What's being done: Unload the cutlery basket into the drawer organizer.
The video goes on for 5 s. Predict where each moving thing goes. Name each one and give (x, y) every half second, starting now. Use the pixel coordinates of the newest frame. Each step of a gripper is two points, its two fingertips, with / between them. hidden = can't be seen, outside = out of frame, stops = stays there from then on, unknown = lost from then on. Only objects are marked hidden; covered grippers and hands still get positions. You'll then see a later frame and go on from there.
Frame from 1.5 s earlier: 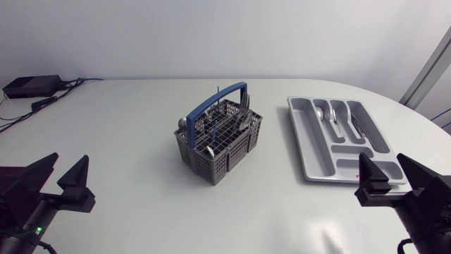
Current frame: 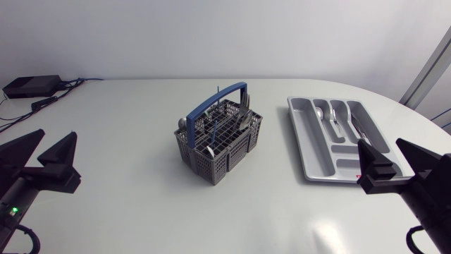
grey cutlery basket with blue handle: (218, 137) (218, 137) (218, 137) (217, 139) (214, 144) (210, 150) (207, 152) (204, 153) (206, 150) (211, 146) (216, 143)
white plastic spoon: (214, 162) (214, 162) (214, 162) (210, 164) (203, 171) (195, 178) (190, 181) (186, 182) (183, 175) (181, 163) (179, 152)
large metal spoon: (237, 133) (237, 133) (237, 133) (235, 136) (229, 143) (224, 150) (220, 153) (216, 154) (214, 152) (213, 149) (212, 146)
metal fork: (241, 119) (241, 119) (241, 119) (239, 122) (236, 128) (232, 134) (229, 136) (227, 137) (226, 139) stops
robot's left gripper: (49, 134)/(91, 139) (78, 136)/(113, 139) (137, 131)/(162, 146) (178, 122)/(200, 139) (193, 124)/(202, 133) (183, 138)/(188, 145) (153, 134)/(166, 151) (138, 161)/(145, 169) (157, 158)/(162, 164) (170, 143)/(175, 147) (180, 127)/(185, 131)
robot's right gripper: (356, 141)/(396, 141) (340, 133)/(377, 134) (320, 150)/(351, 142) (309, 158)/(336, 147) (295, 148)/(320, 136) (286, 150)/(310, 137) (279, 154)/(302, 140) (268, 141)/(281, 135) (253, 130)/(256, 129) (252, 137)/(255, 136) (256, 149)/(259, 148)

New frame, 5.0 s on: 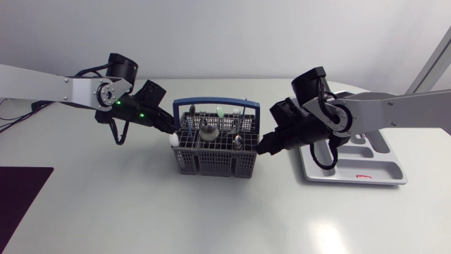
white plastic spoon: (179, 152) (179, 152) (180, 152) (180, 151) (179, 147) (178, 140) (173, 128) (175, 115) (229, 150) (282, 184) (281, 186)
robot's left gripper: (180, 127)/(185, 131) (160, 124)/(169, 131) (159, 138)/(171, 144) (171, 145)/(181, 149) (177, 146)/(182, 148) (176, 136)/(180, 138) (170, 126)/(174, 128) (170, 115)/(174, 118) (240, 160)/(243, 166) (282, 185)/(284, 193) (282, 184)/(284, 192)
robot's right gripper: (256, 149)/(259, 148) (264, 144)/(273, 140) (265, 149)/(286, 139) (267, 152)/(289, 142) (269, 163)/(290, 151) (273, 162)/(293, 150) (275, 161)/(296, 148) (284, 166)/(305, 146) (285, 190)/(302, 157) (275, 208)/(285, 169) (274, 202)/(277, 186)

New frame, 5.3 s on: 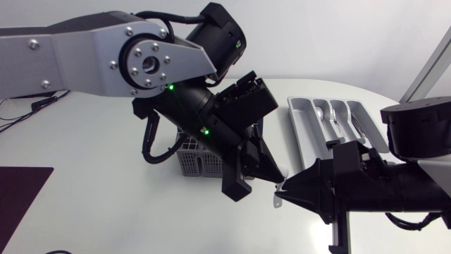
white plastic spoon: (280, 187) (311, 174) (342, 161) (363, 153) (369, 154) (369, 159) (366, 166) (363, 173) stops
robot's left gripper: (278, 185)/(280, 193) (261, 147)/(270, 171) (209, 105)/(225, 126) (188, 109)/(203, 128) (184, 111)/(198, 132) (182, 112)/(196, 135) (193, 116)/(205, 146) (214, 115)/(212, 155) (219, 118)/(206, 153) (221, 133)/(212, 148) (220, 132)/(217, 137)
robot's right gripper: (274, 197)/(275, 190) (286, 188)/(286, 187) (334, 165)/(334, 165) (364, 160)/(364, 160) (376, 159)/(376, 158) (364, 171)/(371, 161) (361, 172)/(377, 151) (334, 179)/(350, 154) (311, 191)/(326, 164) (303, 198)/(317, 170) (294, 203)/(307, 174)

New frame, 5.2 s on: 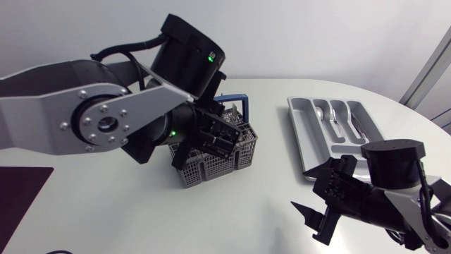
large metal spoon: hidden (208, 138) (204, 120) hidden hidden hidden hidden hidden (258, 127) (265, 137) (267, 140)
robot's left gripper: (219, 126)/(216, 131) (216, 113)/(214, 119) (203, 94)/(203, 101) (202, 92)/(202, 98) (225, 107)/(222, 114) (228, 114)/(224, 120) (233, 114)/(229, 120) (234, 80)/(232, 88) (236, 93)/(239, 99) (244, 107)/(248, 112) (242, 109)/(247, 113)
robot's right gripper: (291, 205)/(304, 175) (284, 206)/(298, 176) (274, 190)/(291, 160) (270, 186)/(289, 156) (262, 188)/(280, 157) (235, 185)/(252, 156) (230, 185)/(247, 157) (246, 172)/(268, 142) (263, 161)/(289, 132) (257, 151)/(278, 130) (257, 136)/(269, 125)

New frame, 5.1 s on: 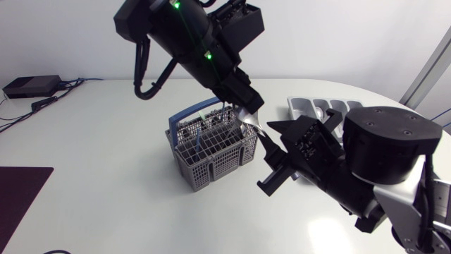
large metal spoon: (267, 140) (266, 139) (267, 142) (297, 138) (327, 129) (336, 121) (333, 114) (327, 118) (327, 121) stops
robot's left gripper: (242, 109)/(247, 113) (239, 107)/(244, 111) (237, 108)/(245, 117) (226, 73)/(253, 94) (233, 61)/(253, 92) (240, 87)/(242, 126) (245, 86)/(237, 126) (244, 104)/(231, 140) (246, 112)/(232, 142) (245, 111)/(235, 130) (241, 115)/(238, 121)
robot's right gripper: (257, 135)/(268, 124) (257, 134)/(261, 129) (259, 135)/(260, 134) (286, 137)/(287, 137) (327, 127)/(328, 127) (328, 120)/(329, 120) (328, 111)/(329, 111) (322, 119)/(323, 119) (320, 121)/(333, 122) (322, 117)/(341, 118) (321, 118)/(341, 118)

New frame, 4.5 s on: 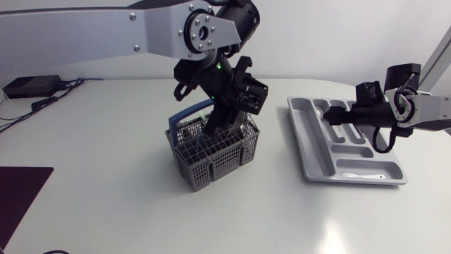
metal fork: (230, 131) (229, 129) (228, 127) (227, 120) (226, 116) hidden hidden hidden hidden hidden hidden
robot's left gripper: (245, 111)/(235, 130) (241, 115)/(238, 121) (238, 113)/(235, 118) (238, 103)/(235, 109) (240, 103)/(238, 109) (238, 106)/(236, 113) (226, 108)/(225, 116) (228, 126)/(226, 133) (244, 134)/(239, 140) (251, 140)/(245, 146) (265, 102)/(261, 110)
robot's right gripper: (322, 117)/(341, 118) (321, 118)/(341, 118) (317, 115)/(338, 113) (297, 117)/(318, 111) (288, 124)/(309, 116) (257, 158)/(274, 138) (250, 160)/(267, 140) (247, 163)/(264, 141) (240, 172)/(256, 150) (239, 172)/(255, 151) (248, 163)/(266, 141)

